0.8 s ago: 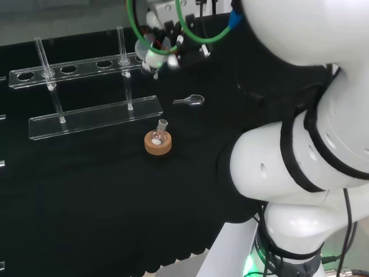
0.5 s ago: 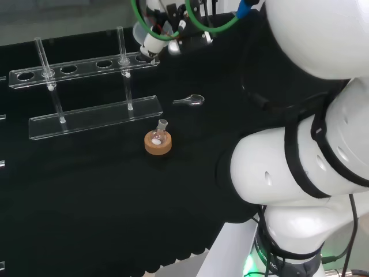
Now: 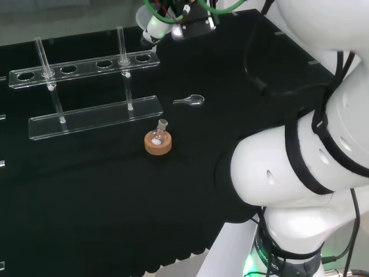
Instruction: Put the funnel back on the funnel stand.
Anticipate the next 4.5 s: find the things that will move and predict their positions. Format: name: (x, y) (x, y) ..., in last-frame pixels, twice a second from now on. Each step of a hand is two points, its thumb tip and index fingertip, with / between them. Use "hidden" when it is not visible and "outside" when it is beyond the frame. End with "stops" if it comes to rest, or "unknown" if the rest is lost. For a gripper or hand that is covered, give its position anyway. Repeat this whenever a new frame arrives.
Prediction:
translucent plastic funnel: (152, 24) (149, 17) (149, 21) (149, 25) (148, 29) (148, 32) (147, 35) (143, 44) (144, 53) (140, 54)
robot hand: (145, 43)/(159, 34) (144, 33)/(157, 25) (143, 36)/(157, 28) (143, 39)/(156, 31) (142, 42)/(156, 34) (142, 45)/(155, 36) (141, 49)/(154, 38) (135, 55)/(148, 44) (132, 55)/(144, 42) (123, 51)/(142, 38)

